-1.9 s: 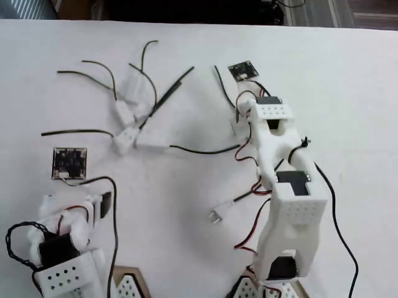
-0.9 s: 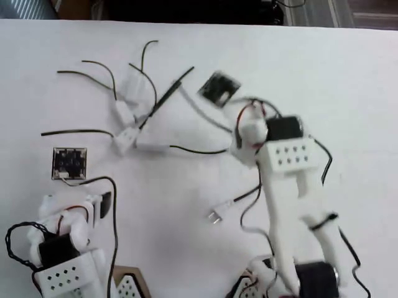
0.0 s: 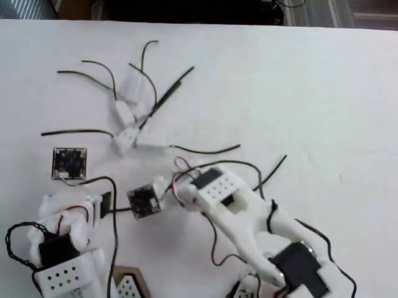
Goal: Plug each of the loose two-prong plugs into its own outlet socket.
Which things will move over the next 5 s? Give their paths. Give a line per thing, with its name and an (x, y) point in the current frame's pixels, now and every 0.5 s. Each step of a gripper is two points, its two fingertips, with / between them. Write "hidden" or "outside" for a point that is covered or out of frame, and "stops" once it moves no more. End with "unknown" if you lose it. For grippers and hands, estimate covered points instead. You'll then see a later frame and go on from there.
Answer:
white outlet socket with black cord: (182, 190) (180, 179) (179, 172) stops
white two-prong plug with black cord: hidden hidden (221, 211) (220, 212) (219, 213) (213, 199) (245, 149) (254, 152) (251, 160) (252, 160) (254, 163)
right gripper: (185, 199)/(180, 183) (190, 187)/(192, 171) (196, 186)/(206, 174) (205, 202)/(221, 198) (206, 205)/(228, 209) (209, 192)/(231, 203) (241, 149)/(256, 150) (249, 148)/(262, 145) (242, 165)/(260, 155) (245, 167)/(260, 157) (247, 169)/(262, 159)

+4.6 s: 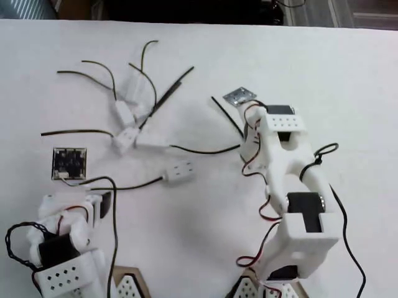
white two-prong plug with black cord: (252, 160) (254, 163) (254, 164) (258, 170) (259, 173) (260, 176) (262, 180) (260, 181) (253, 180) (221, 173) (193, 175)
left gripper: (111, 192)/(106, 194) (111, 192)/(106, 194) (111, 192)/(106, 194) (111, 193)/(106, 195) (111, 194)/(106, 195) (111, 194)/(106, 195) (111, 194)/(106, 195) (111, 194)/(106, 195) (115, 191)/(110, 192) (139, 170)/(134, 171) (158, 162)/(154, 162)
right gripper: (246, 167)/(261, 157) (247, 169)/(262, 160) (250, 172)/(262, 163) (253, 179)/(265, 169) (254, 180)/(267, 171) (254, 181)/(267, 173) (255, 183)/(266, 175) (253, 184)/(264, 177) (245, 184)/(256, 177) (215, 175)/(226, 170) (186, 176)/(196, 171)

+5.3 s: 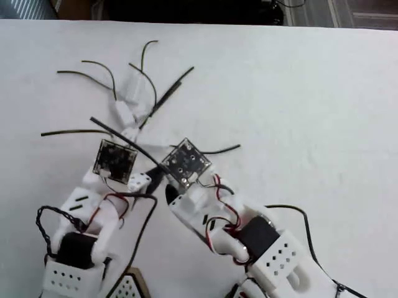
white outlet socket with black cord: hidden hidden hidden (179, 172) (179, 172) (180, 172) (179, 175) (176, 178) (175, 181) stops
white two-prong plug with black cord: (178, 186) (183, 180) (187, 173) (191, 167) (192, 167) (193, 167) (193, 170) (187, 173) (185, 175) (189, 179) (187, 181)
left gripper: (165, 168)/(160, 166) (157, 170)/(152, 169) (149, 172)/(144, 172) (142, 173)/(138, 174) (142, 173)/(138, 174) (142, 173)/(138, 174) (142, 173)/(138, 174) (142, 173)/(138, 174) (143, 174)/(138, 175) (143, 175)/(139, 176) (126, 166)/(122, 167)
right gripper: (169, 184)/(180, 179) (175, 180)/(186, 174) (181, 175)/(191, 169) (186, 171)/(196, 165) (187, 170)/(197, 164) (188, 170)/(198, 164) (188, 173)/(198, 167) (182, 176)/(192, 169) (180, 179)/(191, 171) (184, 187)/(198, 178) (182, 197)/(195, 187)

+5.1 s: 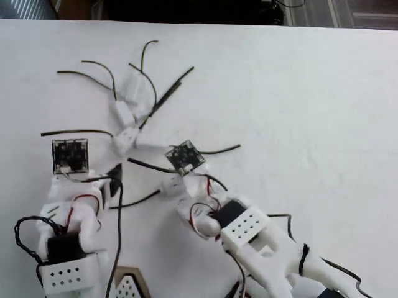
white outlet socket with black cord: (175, 184) (173, 170) (172, 159) (172, 150) (172, 142) stops
white two-prong plug with black cord: (187, 181) (182, 166) (180, 155) (180, 145) (180, 135) stops
white connector block with curved black cord: (152, 143) (152, 143) (154, 140) (155, 134) (157, 129) stops
left gripper: (122, 163)/(118, 165) (121, 163)/(117, 165) (125, 163)/(121, 165) (133, 164)/(129, 165) (141, 164)/(137, 165) (144, 162)/(140, 164) (146, 173)/(142, 174) (148, 193)/(143, 193) (150, 206)/(144, 206) stops
right gripper: (181, 199)/(193, 189) (173, 182)/(186, 173) (181, 168)/(195, 161) (200, 157)/(214, 154) (219, 146)/(234, 147) (226, 165)/(233, 165) (237, 174)/(242, 174) (238, 193)/(243, 192) (238, 204)/(244, 203) stops

